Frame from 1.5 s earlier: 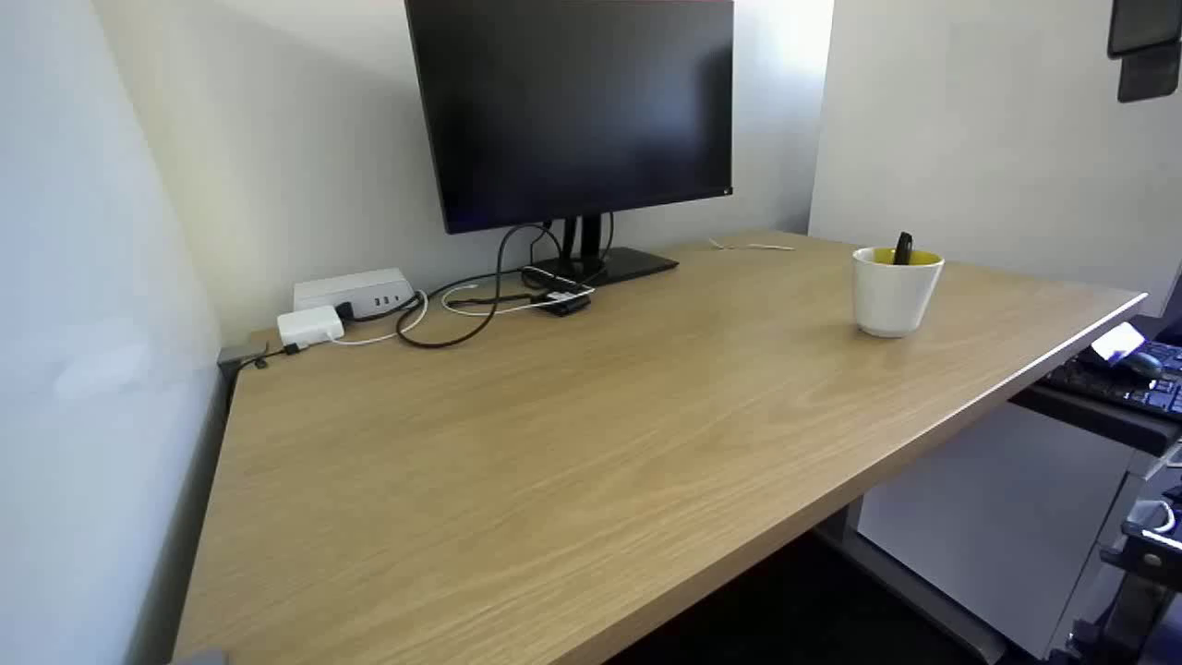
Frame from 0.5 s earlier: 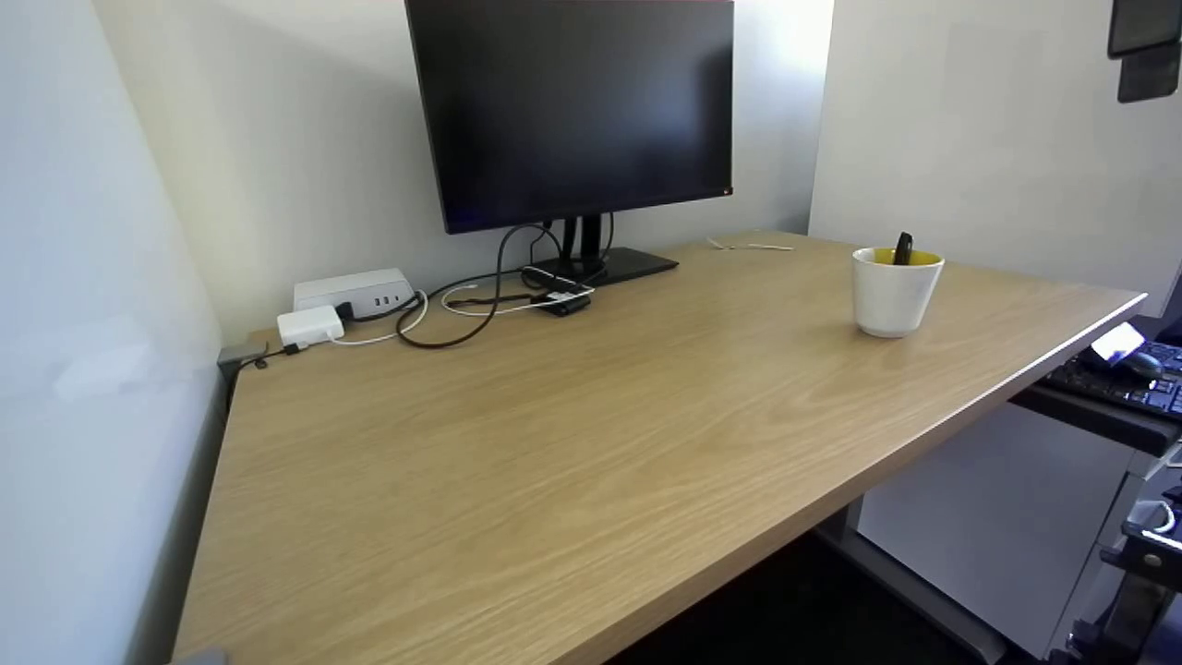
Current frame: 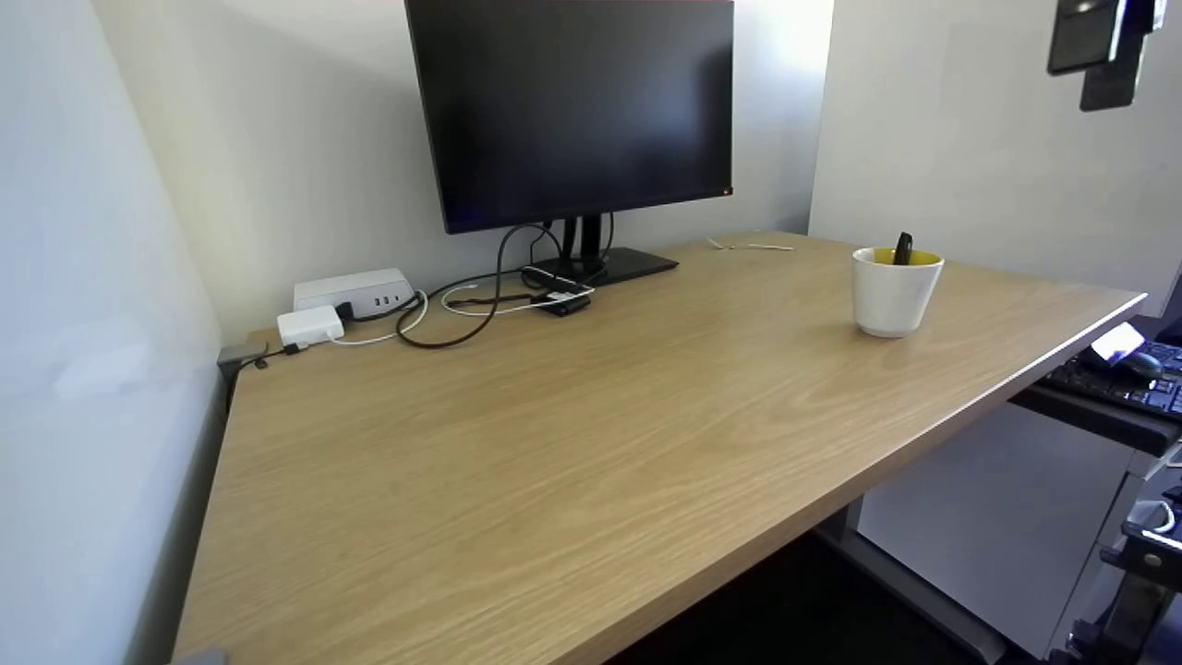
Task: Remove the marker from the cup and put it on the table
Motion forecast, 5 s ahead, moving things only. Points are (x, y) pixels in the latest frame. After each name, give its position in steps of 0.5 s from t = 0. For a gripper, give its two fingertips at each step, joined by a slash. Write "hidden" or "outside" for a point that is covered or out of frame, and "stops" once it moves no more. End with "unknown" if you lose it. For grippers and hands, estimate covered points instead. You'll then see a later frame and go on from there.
gripper: (1095, 99)/(1073, 62) (988, 149)/(905, 138) (958, 174)/(852, 178) (942, 195)/(837, 203) (951, 210)/(853, 221) (959, 204)/(865, 216) (934, 220)/(849, 229) (928, 223)/(845, 231) (928, 223)/(845, 231) (929, 224)/(845, 232) (943, 225)/(859, 234)

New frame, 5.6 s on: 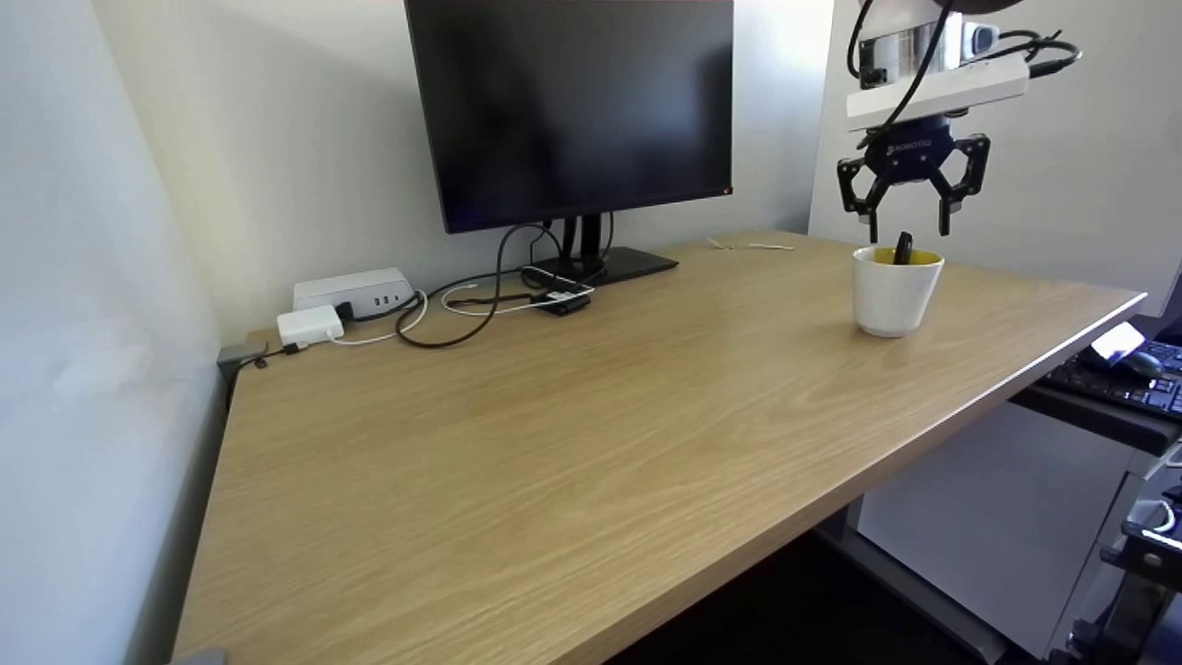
white marker with black cap: (898, 279) (898, 279) (898, 279) (898, 279) (898, 279) (898, 279) (899, 278) (901, 277) (900, 273) (909, 247) (919, 211)
gripper: (939, 232)/(875, 240) (945, 218)/(886, 226) (927, 230)/(876, 237) (920, 241)/(877, 248) (923, 258)/(879, 265) (916, 270)/(874, 277) (918, 268)/(879, 274) (904, 269)/(892, 271) (903, 266)/(892, 268) (907, 237)/(896, 239) (927, 199)/(914, 201)

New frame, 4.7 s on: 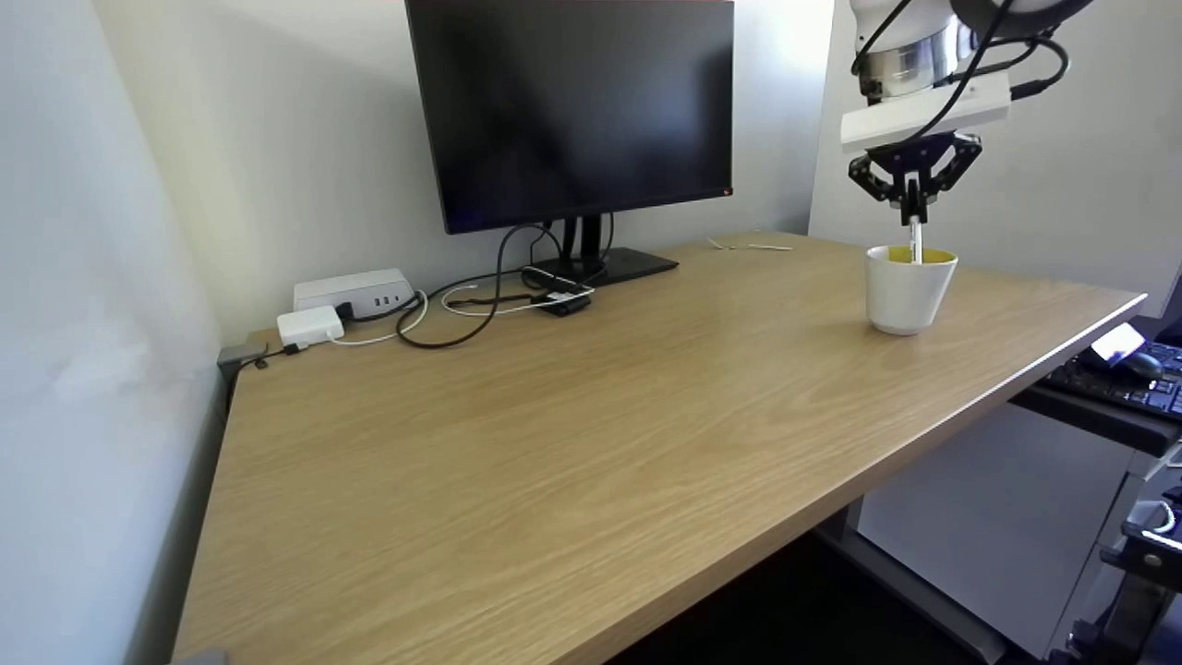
white marker with black cap: (916, 227) (921, 196) (916, 196) (909, 198) (890, 214) (856, 251) (843, 285) (833, 319) (833, 336) (826, 345) (820, 353)
gripper: (918, 218)/(905, 220) (924, 186)/(911, 188) (905, 175)/(892, 178) (895, 180)/(884, 183) (870, 194)/(860, 198) (838, 235)/(830, 239) (820, 276)/(812, 280) (816, 305)/(808, 309) (817, 323)/(809, 328) (815, 327)/(806, 332) (824, 312)/(789, 334)

